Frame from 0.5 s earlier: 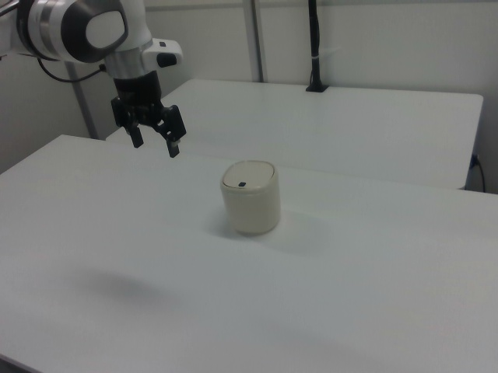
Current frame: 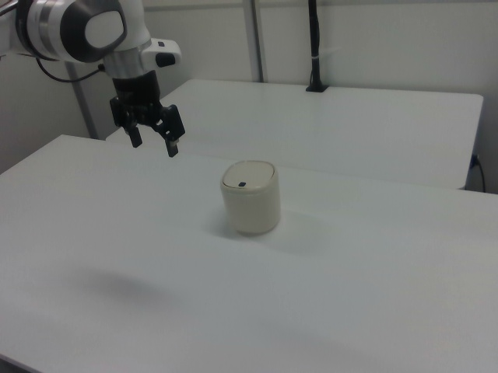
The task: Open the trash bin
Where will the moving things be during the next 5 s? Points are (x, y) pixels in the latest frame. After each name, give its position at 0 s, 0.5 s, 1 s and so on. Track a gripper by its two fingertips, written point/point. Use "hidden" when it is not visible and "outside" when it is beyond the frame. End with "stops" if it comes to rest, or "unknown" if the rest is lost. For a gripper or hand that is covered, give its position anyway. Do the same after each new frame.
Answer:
small cream trash bin: (251, 197) (251, 197) (251, 197) (251, 197) (251, 197) (251, 197) (251, 197) (251, 196) (252, 191) (252, 186) (252, 186)
gripper: (174, 155)/(141, 146) (174, 155)/(141, 146) (176, 153)/(139, 147) (177, 154)/(144, 150) (191, 144)/(189, 144) (225, 145)/(225, 145) (238, 167)/(238, 167) (245, 181)/(244, 180) (245, 174)/(245, 174) (221, 156)/(220, 156) (186, 158)/(172, 149)

